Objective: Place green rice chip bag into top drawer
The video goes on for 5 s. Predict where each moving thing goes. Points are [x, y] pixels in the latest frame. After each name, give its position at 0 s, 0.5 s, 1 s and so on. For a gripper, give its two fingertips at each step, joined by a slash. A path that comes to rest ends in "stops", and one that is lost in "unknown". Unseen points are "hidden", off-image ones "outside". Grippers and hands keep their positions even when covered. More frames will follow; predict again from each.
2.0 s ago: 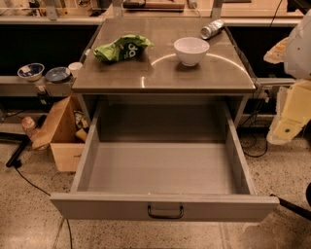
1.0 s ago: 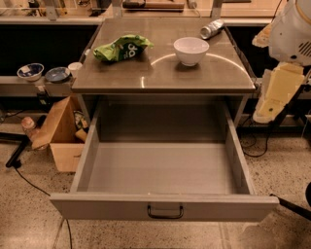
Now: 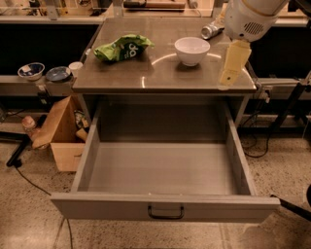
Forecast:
robot gripper: [215, 24]/[224, 87] [210, 27]/[219, 87] [205, 30]/[214, 86] [196, 30]/[206, 83] [181, 23]/[191, 76] [169, 17]/[179, 70] [163, 14]/[173, 67] [153, 11]/[165, 64] [140, 11]/[153, 63] [126, 11]/[140, 64] [121, 11]/[136, 65]

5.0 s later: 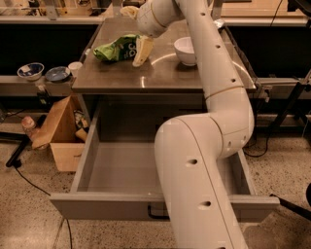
green rice chip bag: [122, 49] [122, 49] [122, 49] [122, 49] [119, 53] [119, 56] [119, 56] [120, 57] [130, 57] [145, 57] [160, 55]
white bowl: [191, 51] [191, 51] [191, 51] [191, 51] [191, 51] [191, 51] [191, 51] [191, 51] [191, 51] [194, 50] [202, 50]
robot gripper: [121, 11]/[136, 65] [123, 17]/[136, 69] [123, 24]/[134, 72] [121, 30]/[132, 75] [120, 42]/[127, 71] [120, 49]/[124, 59] [120, 50]/[123, 57] [121, 50]/[124, 57] [131, 48]/[134, 55] [146, 44]/[149, 51] [163, 40]/[165, 48]

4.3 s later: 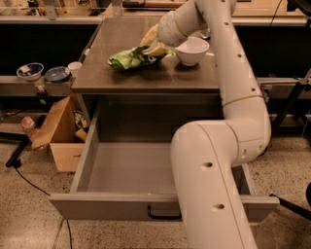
green rice chip bag: [139, 58] [155, 55] [170, 53] [182, 51] [186, 50] [190, 49] [196, 51] [202, 70] [202, 91] [200, 105] [199, 114]
white bowl: [191, 51] [199, 50] [207, 50] [213, 50] [213, 49] [214, 49] hidden [214, 49] stops
robot gripper: [140, 45]/[143, 53] [157, 41]/[160, 49] [175, 37]/[176, 46] [188, 34]/[189, 44] [191, 33]/[193, 43] [195, 32]/[196, 42] [201, 33]/[203, 43] [205, 52]/[207, 63] [204, 77]/[205, 87] [201, 93]/[202, 102] [199, 103]/[199, 111]

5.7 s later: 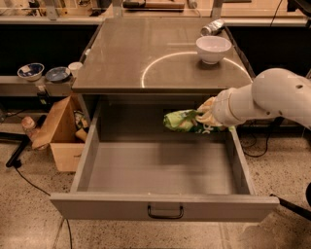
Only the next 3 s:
green rice chip bag: [196, 122] [195, 130] [193, 136] [192, 140] [192, 141] [192, 147] [192, 162]
robot gripper: [196, 111]/[196, 119] [195, 119]/[195, 126] [193, 126]/[193, 133] [192, 129]/[192, 136] [192, 130]/[192, 137] [195, 124]/[192, 143] [203, 107]/[194, 161]

